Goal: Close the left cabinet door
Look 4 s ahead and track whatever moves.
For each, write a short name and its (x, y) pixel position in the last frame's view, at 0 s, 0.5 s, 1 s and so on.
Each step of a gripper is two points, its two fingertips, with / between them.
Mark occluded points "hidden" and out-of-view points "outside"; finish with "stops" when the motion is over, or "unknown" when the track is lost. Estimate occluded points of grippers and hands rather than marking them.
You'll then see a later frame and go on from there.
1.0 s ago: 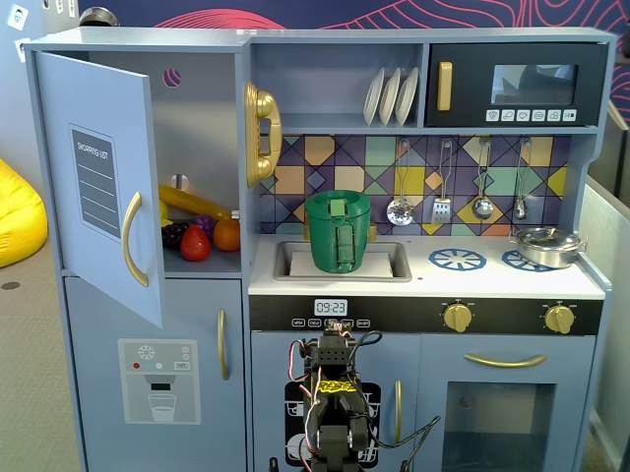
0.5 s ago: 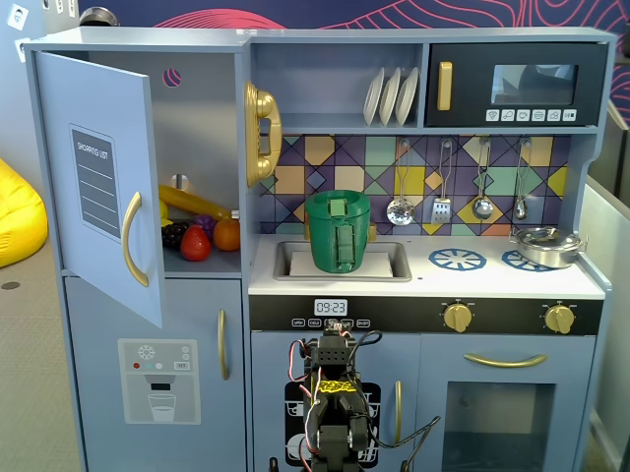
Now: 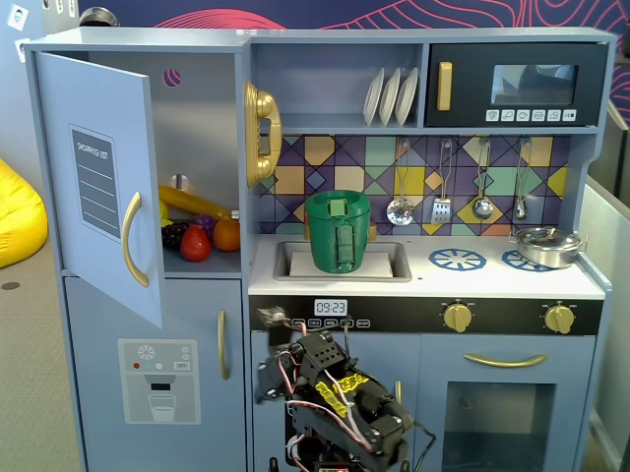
blue cabinet door with shopping list: (98, 183) (98, 183) (98, 183) (102, 182) (128, 171) (141, 164) stops
gripper: (275, 407)/(275, 407) (184, 364)/(184, 364) (142, 326)/(142, 327) (136, 299)/(136, 299) (182, 269)/(182, 269) (216, 247)/(216, 247) (246, 301)/(246, 301) (335, 398)/(335, 398) (348, 431)/(347, 431)

